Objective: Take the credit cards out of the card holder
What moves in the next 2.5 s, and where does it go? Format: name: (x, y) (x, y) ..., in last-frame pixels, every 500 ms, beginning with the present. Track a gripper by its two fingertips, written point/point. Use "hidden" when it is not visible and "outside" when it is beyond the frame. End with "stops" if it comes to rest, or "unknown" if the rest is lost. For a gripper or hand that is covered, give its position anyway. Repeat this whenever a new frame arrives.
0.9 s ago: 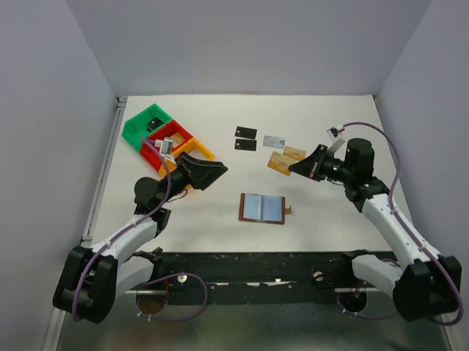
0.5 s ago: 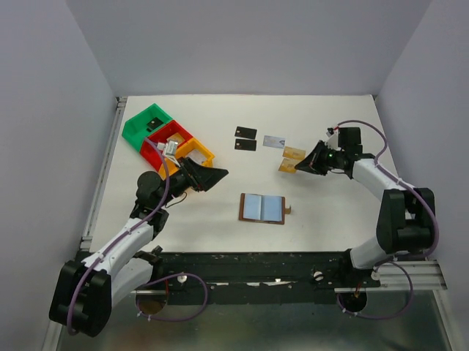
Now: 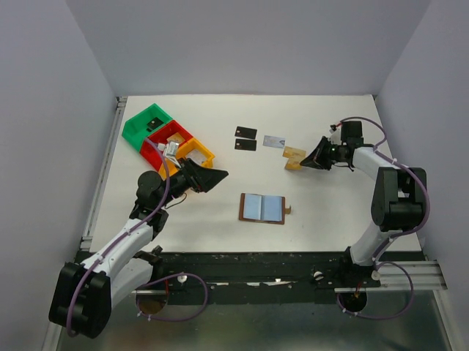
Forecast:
robot's left gripper: (218, 169)/(227, 171) (219, 171)/(227, 172) (220, 172)/(228, 172) (220, 172)/(228, 172) (220, 172)/(228, 172) (206, 172)/(220, 168)

